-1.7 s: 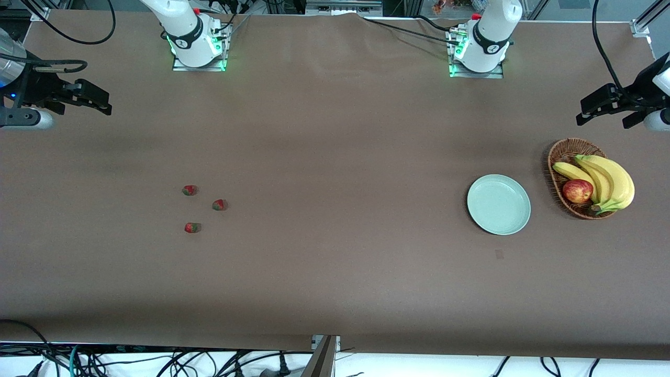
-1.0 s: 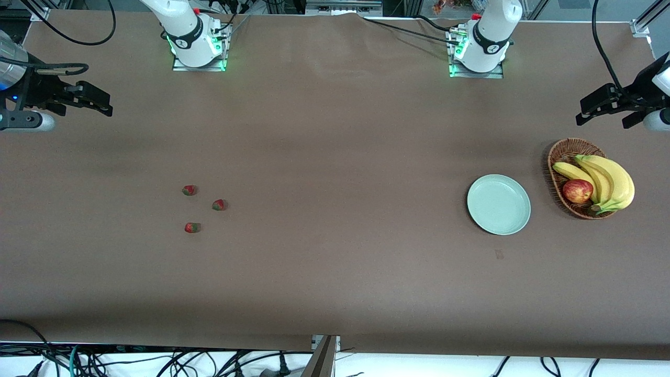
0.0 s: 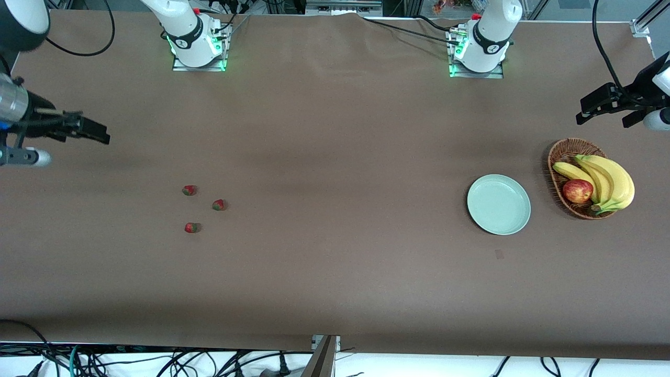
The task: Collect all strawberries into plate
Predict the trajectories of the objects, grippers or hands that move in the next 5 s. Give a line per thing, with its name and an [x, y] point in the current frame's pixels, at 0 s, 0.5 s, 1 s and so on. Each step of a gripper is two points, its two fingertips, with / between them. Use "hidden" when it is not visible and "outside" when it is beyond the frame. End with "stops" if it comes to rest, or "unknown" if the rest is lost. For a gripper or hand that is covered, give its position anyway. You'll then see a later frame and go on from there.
robot's right gripper: [68, 140]/[107, 143] [124, 187]/[158, 188] [153, 209]/[183, 208] [158, 214]/[188, 214] [167, 225]/[195, 223] [172, 232]/[199, 228] [171, 233]/[198, 229] [175, 233]/[199, 229] [182, 233]/[194, 231] [188, 235]/[199, 233] [237, 230]/[249, 229]

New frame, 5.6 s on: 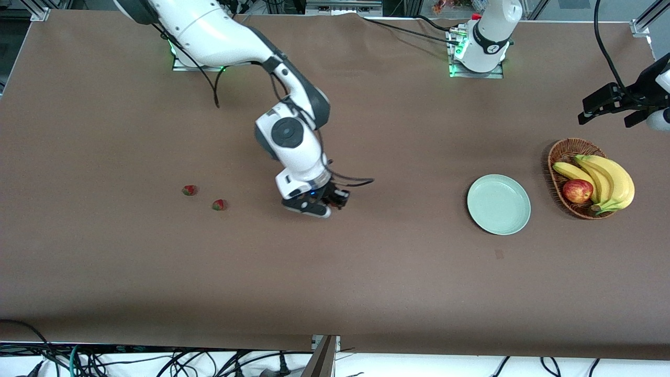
robot's left gripper: [580, 120]/[623, 122] [577, 113]/[619, 115] [569, 107]/[610, 110] [547, 116]/[584, 120] [451, 167]/[483, 169] [389, 183]/[417, 183] [381, 182]/[404, 181] [390, 183]/[399, 181] [446, 179]/[457, 176] [495, 201]/[505, 200] [484, 203]/[501, 203]
robot's right gripper: [327, 206]/[338, 208] [374, 191]/[385, 194] [381, 193]/[395, 196] [334, 216]/[362, 223] [262, 217]/[294, 219] [212, 220]/[242, 217] [195, 220]/[223, 216] [200, 206]/[227, 203] [204, 203]/[226, 200] [212, 203]/[220, 202] [246, 206]/[255, 206]

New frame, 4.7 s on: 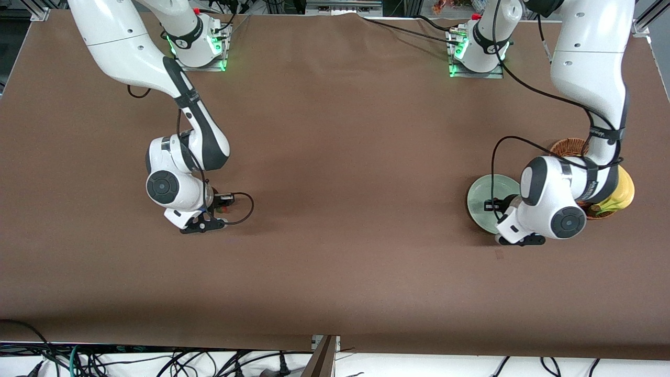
red strawberry: hidden [493, 225] [501, 221] [510, 217] stops
red strawberry: hidden [319, 202] [349, 198] [389, 195] [406, 199] [420, 202] hidden hidden hidden hidden hidden
robot's left gripper: [489, 203]/[499, 202] [488, 203]/[515, 203] [527, 164]/[564, 165] [520, 141]/[559, 144] [498, 167]/[534, 168] [438, 206]/[468, 205] [412, 207]/[438, 206] [414, 208]/[431, 206] [416, 210]/[429, 209] [410, 207]/[425, 206] [417, 204]/[426, 203]
robot's right gripper: [217, 205]/[226, 204] [282, 204]/[290, 205] [357, 196]/[365, 199] [385, 192]/[395, 195] [351, 204]/[378, 211] [266, 208]/[297, 211] [181, 211]/[213, 208] [161, 200]/[191, 198] [167, 188]/[194, 187] [173, 187]/[194, 186] [177, 189]/[196, 189]

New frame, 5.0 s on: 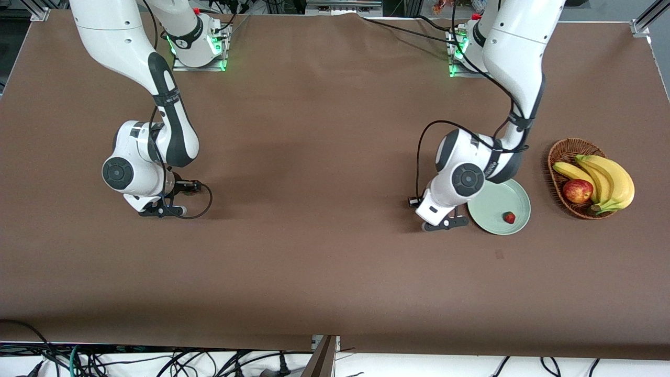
robot's left gripper: [418, 205]/[427, 203] [468, 206]/[477, 206] [474, 191]/[487, 193] [474, 191]/[502, 197] [488, 187]/[521, 191] [466, 191]/[498, 194] [427, 208]/[457, 207] [386, 217]/[412, 212] [383, 212]/[402, 208] [401, 217]/[412, 214] [467, 197]/[478, 196]
robot's right gripper: [177, 189]/[195, 189] [184, 193]/[193, 193] [255, 205]/[264, 207] [339, 205]/[346, 210] [372, 204]/[380, 208] [368, 199]/[389, 208] [305, 204]/[336, 211] [217, 206]/[251, 208] [112, 179]/[151, 178] [73, 136]/[116, 135] [65, 108]/[109, 107]

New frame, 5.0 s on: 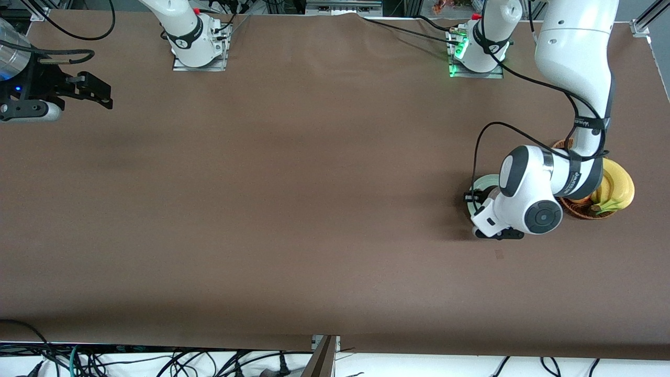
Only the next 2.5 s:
robot's left gripper: [469, 194]/[481, 195] [480, 185]/[491, 186] [485, 185]/[507, 189] [499, 179]/[532, 182] [542, 171]/[582, 170] [547, 159]/[586, 157]
robot's right gripper: [65, 108]/[109, 106] [54, 107]/[98, 105] [51, 109]/[95, 106] [50, 109]/[94, 106] [50, 110]/[94, 107] [46, 112]/[90, 110]

